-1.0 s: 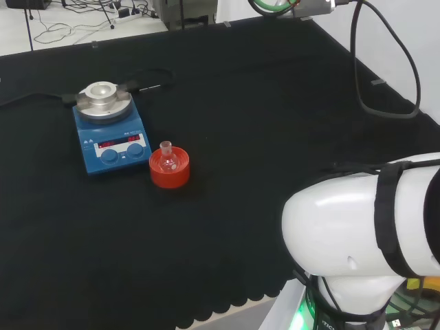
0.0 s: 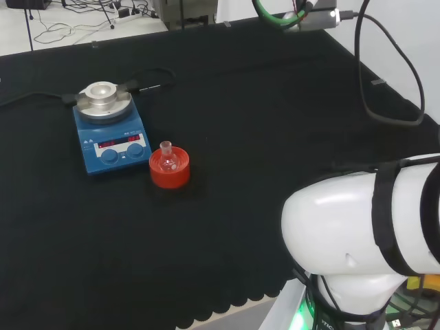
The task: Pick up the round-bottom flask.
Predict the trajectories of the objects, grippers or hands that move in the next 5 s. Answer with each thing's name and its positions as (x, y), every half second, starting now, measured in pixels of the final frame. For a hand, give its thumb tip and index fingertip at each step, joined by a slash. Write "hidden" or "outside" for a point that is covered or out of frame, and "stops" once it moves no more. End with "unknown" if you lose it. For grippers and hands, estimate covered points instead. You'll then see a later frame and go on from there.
five-fingered robot hand: outside outside (222, 47)/(234, 24) (217, 69)/(225, 45) (207, 101)/(211, 76) (197, 115)/(201, 91) (190, 128)/(193, 105) (178, 139)/(181, 117) (172, 147)/(174, 124) (167, 150)/(168, 129) (164, 151)/(165, 133)

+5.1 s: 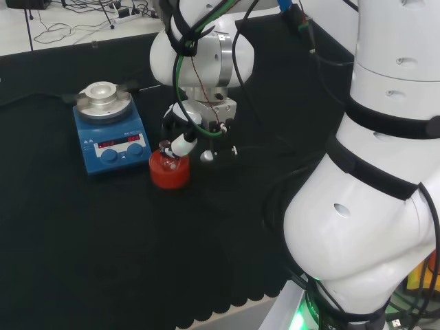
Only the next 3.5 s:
clear round-bottom flask: (168, 159) (168, 159) (168, 159) (168, 159) (168, 160) (168, 154) (165, 141) (160, 121)
five-fingered robot hand: (163, 151)/(164, 133) (163, 155)/(163, 137) (162, 155)/(163, 139) (162, 155)/(162, 141) (161, 158)/(161, 144) (162, 153)/(160, 140) (161, 138)/(158, 126) (156, 116)/(153, 104)

